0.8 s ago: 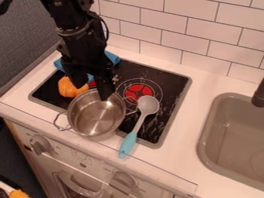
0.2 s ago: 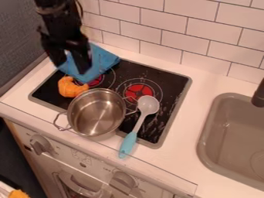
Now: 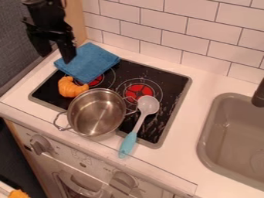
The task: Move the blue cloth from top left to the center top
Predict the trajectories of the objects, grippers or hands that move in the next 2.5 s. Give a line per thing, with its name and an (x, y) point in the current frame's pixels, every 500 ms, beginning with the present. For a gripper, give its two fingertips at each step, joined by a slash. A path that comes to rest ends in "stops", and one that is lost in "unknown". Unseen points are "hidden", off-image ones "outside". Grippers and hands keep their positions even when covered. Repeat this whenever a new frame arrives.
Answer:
blue cloth: (87, 62) (87, 62) (89, 64) (97, 69) (127, 77) (139, 80)
black robot gripper: (45, 55)/(68, 62) (54, 61)/(77, 68) (65, 65)/(87, 72) (80, 72)/(103, 79) (126, 79)/(151, 85) (146, 74)/(173, 81)

